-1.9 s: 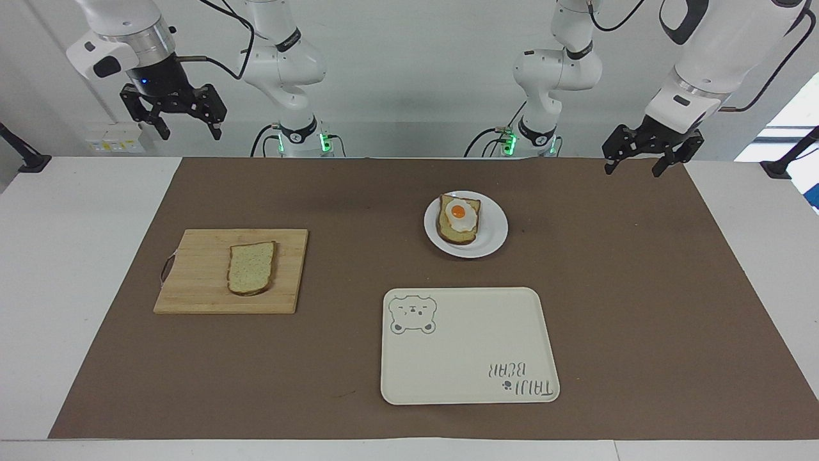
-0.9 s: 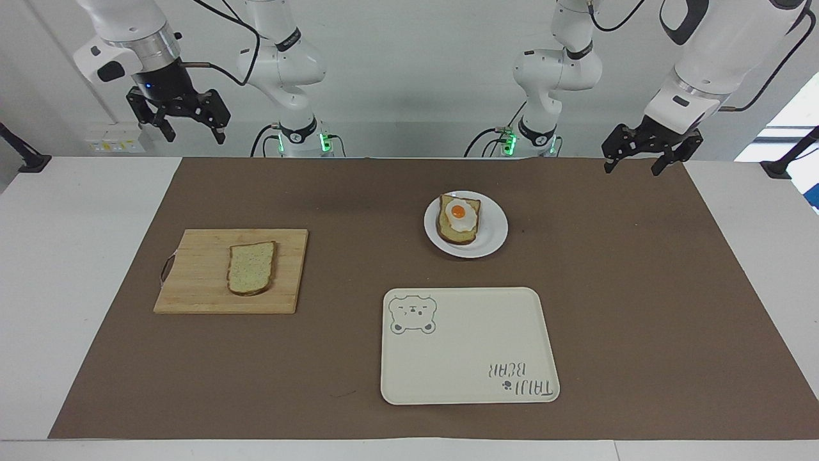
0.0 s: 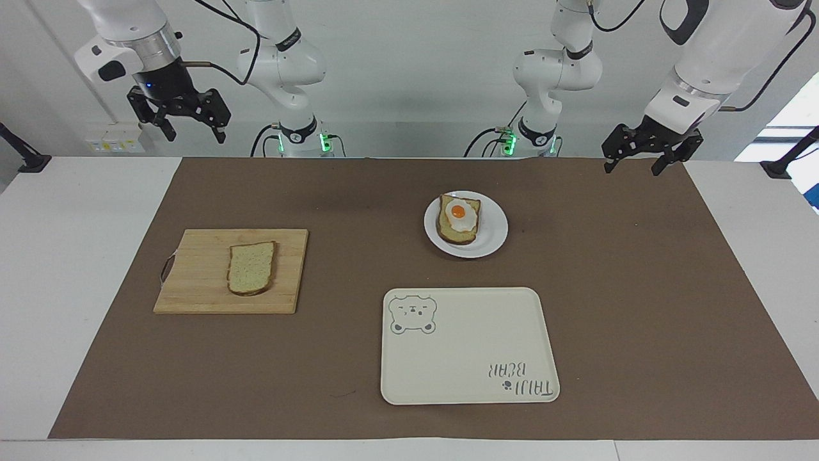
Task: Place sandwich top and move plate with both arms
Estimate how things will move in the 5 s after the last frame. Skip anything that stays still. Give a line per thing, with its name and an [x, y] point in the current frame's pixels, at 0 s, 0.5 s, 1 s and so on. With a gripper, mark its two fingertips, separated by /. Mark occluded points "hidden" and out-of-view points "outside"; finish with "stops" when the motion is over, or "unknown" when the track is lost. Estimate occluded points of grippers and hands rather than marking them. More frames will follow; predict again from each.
robot's right gripper: [174, 137]/[221, 140] [174, 137]/[221, 140] [174, 137]/[221, 140] [174, 137]/[221, 140] [169, 143]/[214, 144] [169, 172]/[214, 172] [178, 207]/[221, 205] [189, 240]/[230, 236] [196, 252]/[235, 246] [201, 265]/[238, 258] [208, 273]/[243, 262]

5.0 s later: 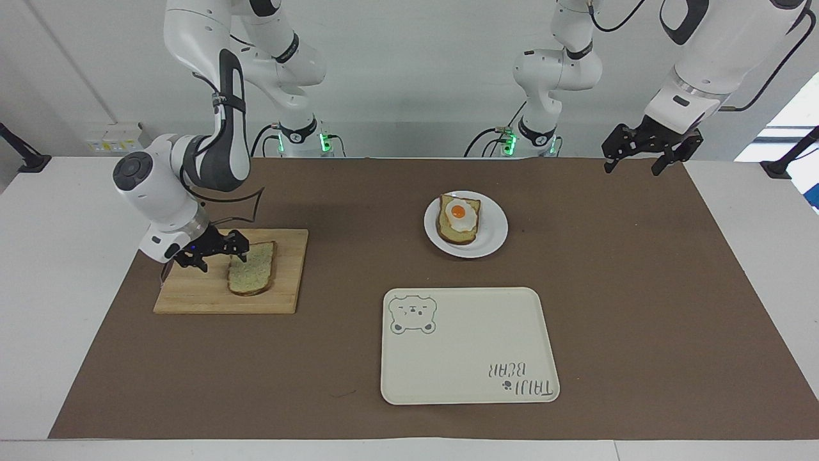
plain bread slice: [252, 268] [252, 268] [251, 268] [252, 268] [252, 268] [252, 268] [250, 264] [248, 251] [252, 240] [266, 223] [295, 213]
robot's right gripper: [208, 273]/[243, 263] [212, 274]/[246, 264] [228, 273]/[246, 268] [232, 271]/[235, 270] [232, 271]/[235, 270] [232, 271]/[234, 270] [228, 264]/[231, 263] [224, 249]/[227, 248] [230, 236]/[233, 235] [251, 218]/[254, 217] [293, 209]/[295, 208]

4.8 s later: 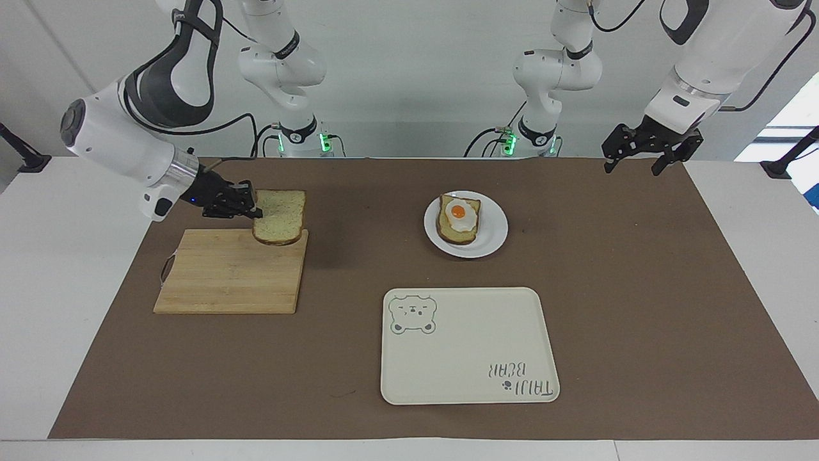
plain bread slice: [279, 216] [327, 207] [375, 198] [417, 188] [430, 183] [453, 186] [467, 194] [474, 209] stops
robot's right gripper: [277, 212]/[280, 211] [319, 204]/[321, 203] [357, 200]/[360, 199] [391, 189]/[393, 189] [419, 181]/[421, 180] [440, 184]/[442, 183] [451, 198]/[454, 197] [457, 210]/[460, 209] [455, 213]/[457, 212] [451, 215]/[460, 212] [434, 222]/[465, 214]

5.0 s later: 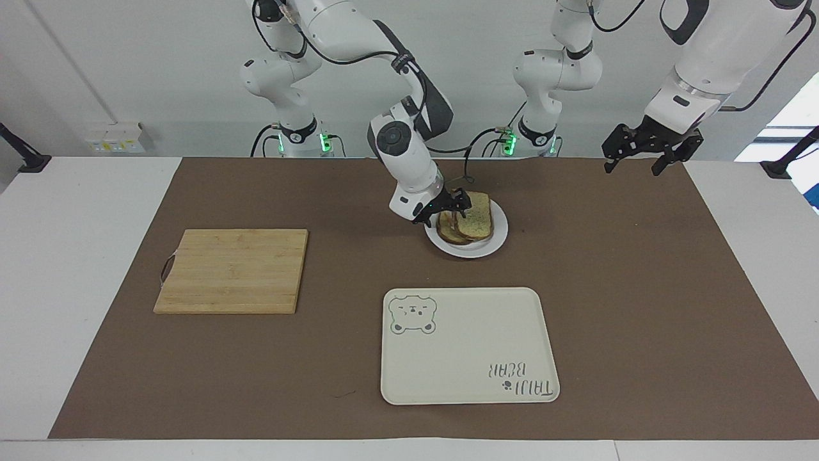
robot's left gripper: [610, 169]/[654, 171] [610, 169]/[654, 171] [606, 167]/[649, 170] [595, 164]/[636, 173] [580, 174]/[615, 189] [577, 184]/[605, 204] [561, 201]/[584, 221] [552, 210]/[571, 229] [537, 216]/[552, 234] [512, 214]/[526, 232] [499, 211]/[511, 228]
robot's right gripper: [432, 224]/[463, 215] [397, 234]/[431, 226] [366, 214]/[401, 207] [329, 216]/[366, 212] [280, 215]/[320, 214] [240, 197]/[281, 197] [210, 177]/[253, 177] [192, 151]/[236, 152] [179, 131]/[226, 134] stops

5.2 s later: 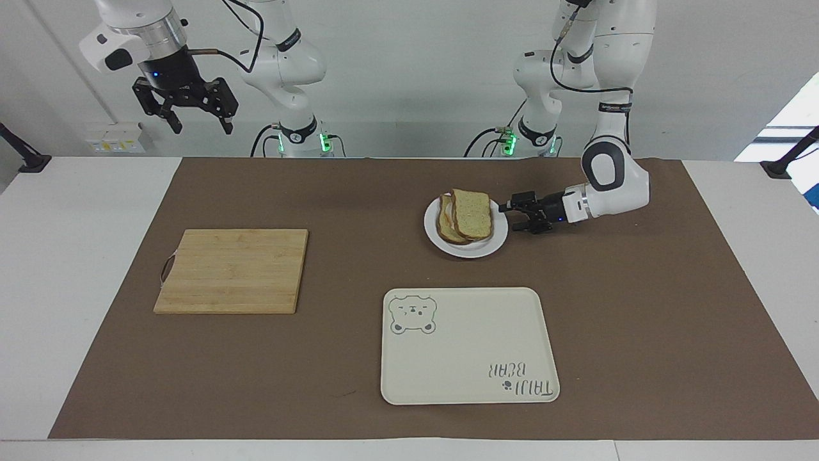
plain bread slice: [472, 214] [472, 214] [472, 214] [472, 214] [472, 214] [473, 212] [476, 206] [474, 210] [476, 208] [481, 206] [488, 207]
robot's left gripper: [497, 211]/[509, 228] [495, 212]/[506, 227] [493, 214]/[500, 224] [490, 213]/[496, 223] [491, 213]/[496, 222] [494, 214]/[498, 222] [498, 219]/[498, 220] [497, 219]/[498, 219] [500, 220]/[500, 220] [506, 213]/[507, 214] [520, 215]/[520, 216]

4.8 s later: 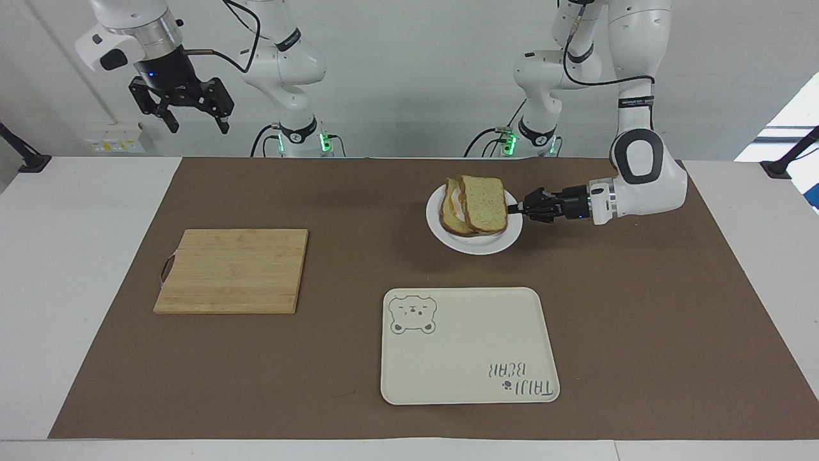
plain bread slice: [484, 204] [493, 211] [503, 231] [498, 260] [491, 287] [484, 306] [481, 312] stops
white round plate: [475, 218] [483, 225] [493, 247] [488, 277] [482, 302] [476, 323] [473, 327] stops
bread slice with fried egg: [465, 207] [473, 215] [482, 234] [475, 264] [470, 291] [464, 311] [461, 316] stops
robot's left gripper: [512, 212]/[513, 213] [527, 224]/[528, 224] [537, 238]/[538, 238] [532, 263]/[532, 263] [523, 291]/[524, 291] [516, 309]/[516, 309] [507, 318]/[508, 318] [511, 320]/[511, 320] [511, 321]/[511, 322] [509, 317]/[516, 324] [520, 310]/[534, 320]

